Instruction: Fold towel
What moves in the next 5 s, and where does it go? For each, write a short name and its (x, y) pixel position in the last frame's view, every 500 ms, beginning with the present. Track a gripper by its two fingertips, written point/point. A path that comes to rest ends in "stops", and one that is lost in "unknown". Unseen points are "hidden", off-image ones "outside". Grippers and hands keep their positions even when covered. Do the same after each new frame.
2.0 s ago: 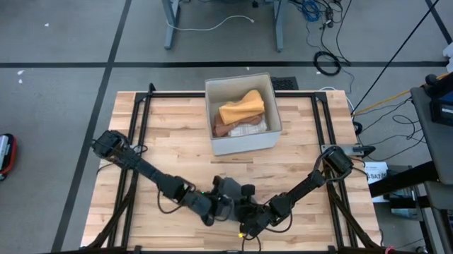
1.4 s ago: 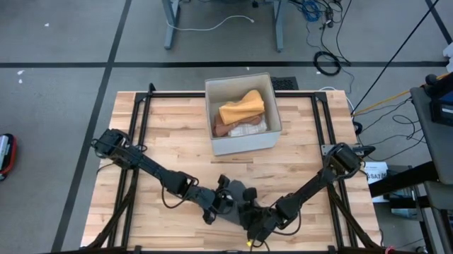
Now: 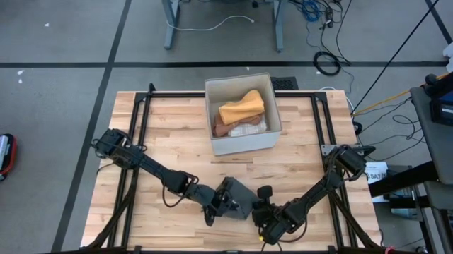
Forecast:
dark gray towel: (236, 198) (234, 201) (235, 199) (235, 198) (236, 198) (236, 198) (237, 197) (239, 196) (241, 193) stops
robot's left gripper: (238, 209)/(238, 209) (245, 204)/(245, 204) (252, 197)/(252, 197) (254, 198)/(254, 198) (254, 197)/(254, 197) (255, 197)/(254, 197) (255, 197)/(255, 198) (253, 192)/(251, 197) (234, 202)/(232, 206) (233, 182)/(232, 186) (234, 185)/(232, 189)

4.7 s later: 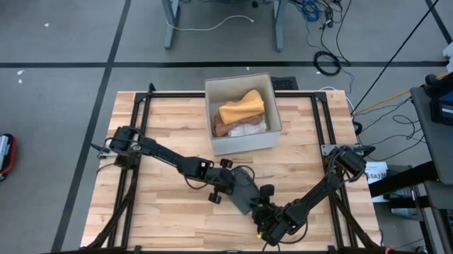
robot's left gripper: (233, 182)/(232, 186) (233, 190)/(231, 194) (233, 193)/(231, 197) (236, 193)/(234, 197) (234, 194)/(231, 203) (233, 198)/(228, 209) (234, 192)/(232, 203) (234, 186)/(234, 189) stops
robot's right gripper: (251, 205)/(252, 200) (256, 220)/(254, 213) (252, 213)/(249, 205) (248, 203)/(247, 201) (248, 203)/(248, 203) (250, 204)/(250, 204) (250, 204)/(250, 204) (253, 204)/(253, 204) (259, 221)/(257, 210) (250, 224)/(248, 210) (244, 218)/(244, 204)

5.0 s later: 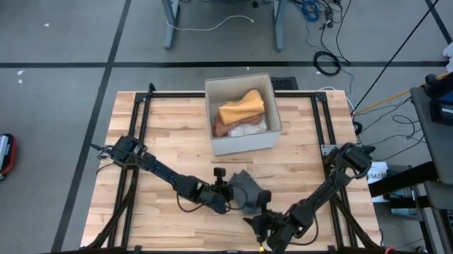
dark gray towel: (246, 192) (247, 188) (254, 176) (262, 147) (268, 118) (266, 100) (259, 95) (249, 96) (243, 99) (242, 107) (240, 112)
robot's left gripper: (235, 187)/(235, 187) (234, 188)/(234, 189) (241, 182)/(241, 182) (249, 155)/(249, 156) (254, 117)/(254, 117) (254, 97)/(254, 98) (248, 85)/(248, 86) (229, 92)/(228, 93) (226, 99)/(225, 100) (225, 106)/(223, 112) (223, 110)/(221, 116)
robot's right gripper: (244, 218)/(244, 204) (248, 204)/(249, 199) (257, 187)/(257, 187) (266, 158)/(266, 158) (275, 122)/(276, 122) (266, 110)/(266, 109) (258, 99)/(258, 99) (248, 102)/(248, 102) (249, 105)/(249, 104) (253, 114)/(252, 110) (256, 118)/(253, 109)

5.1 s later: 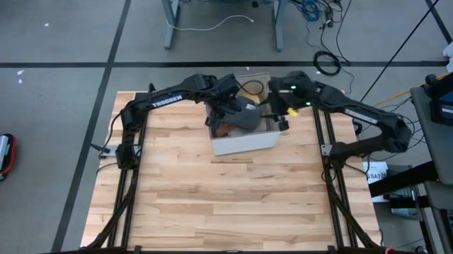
robot's left gripper: (225, 108)/(223, 115) (229, 97)/(227, 105) (207, 98)/(204, 107) (182, 107)/(180, 116) (175, 121)/(173, 129) (178, 135)/(177, 142) (184, 143)/(183, 150) stops
robot's right gripper: (258, 116)/(256, 107) (285, 115)/(284, 104) (329, 133)/(327, 121) (342, 147)/(340, 135) (321, 145)/(318, 134) (306, 144)/(302, 134) (292, 147)/(289, 138) (289, 149)/(286, 141) stops

